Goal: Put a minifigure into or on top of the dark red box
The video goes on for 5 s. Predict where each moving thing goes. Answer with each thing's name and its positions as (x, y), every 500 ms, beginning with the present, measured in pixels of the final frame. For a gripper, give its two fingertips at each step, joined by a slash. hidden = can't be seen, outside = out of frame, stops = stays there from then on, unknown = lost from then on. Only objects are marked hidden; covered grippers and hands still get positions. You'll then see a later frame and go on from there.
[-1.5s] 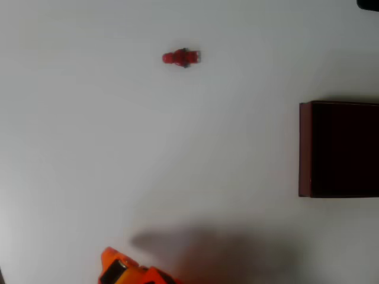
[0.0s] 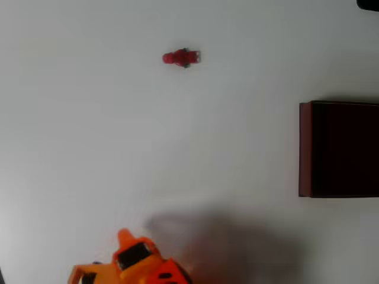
gripper: (127, 234)/(127, 234) (127, 235)/(129, 228) (124, 222)/(123, 200) (146, 190)/(145, 165) (165, 150)/(163, 127) (175, 106)/(175, 84) (182, 83)/(182, 62) (184, 68)/(183, 48) (187, 65)/(186, 45) (186, 68)/(185, 49) (193, 65)/(192, 45)

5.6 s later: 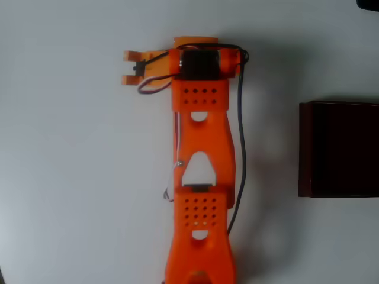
gripper: (195, 73)/(195, 53) (181, 74)/(181, 55) (181, 65)/(180, 45) (168, 62)/(166, 43) (173, 65)/(172, 46) (175, 65)/(175, 50) (169, 69)/(169, 60) (175, 68)/(177, 50) (178, 81)/(193, 67) (147, 87)/(164, 75) (147, 80)/(162, 65)

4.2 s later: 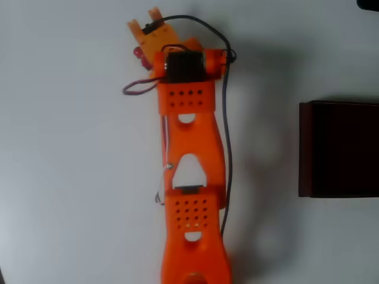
red minifigure: (147, 62) hidden hidden hidden hidden hidden (136, 54) (136, 54) hidden hidden hidden
gripper: (165, 86)/(182, 74) (144, 85)/(160, 72) (146, 75)/(160, 58) (146, 61)/(157, 42) (140, 64)/(151, 46) (134, 71)/(144, 52) (131, 76)/(140, 60) (131, 78)/(138, 66) (131, 80)/(136, 73) (138, 81)/(142, 76) (207, 86)/(212, 81)

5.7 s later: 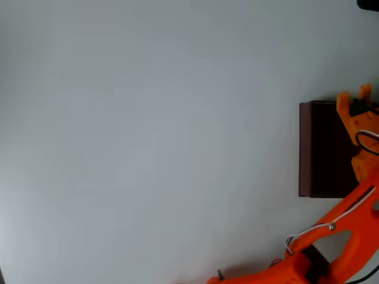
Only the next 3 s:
gripper: (361, 159)/(367, 156) (343, 143)/(360, 132) (238, 130)/(246, 115) (127, 176)/(127, 176) (122, 197)/(122, 197) (127, 224)/(127, 224) (116, 230)/(116, 230)

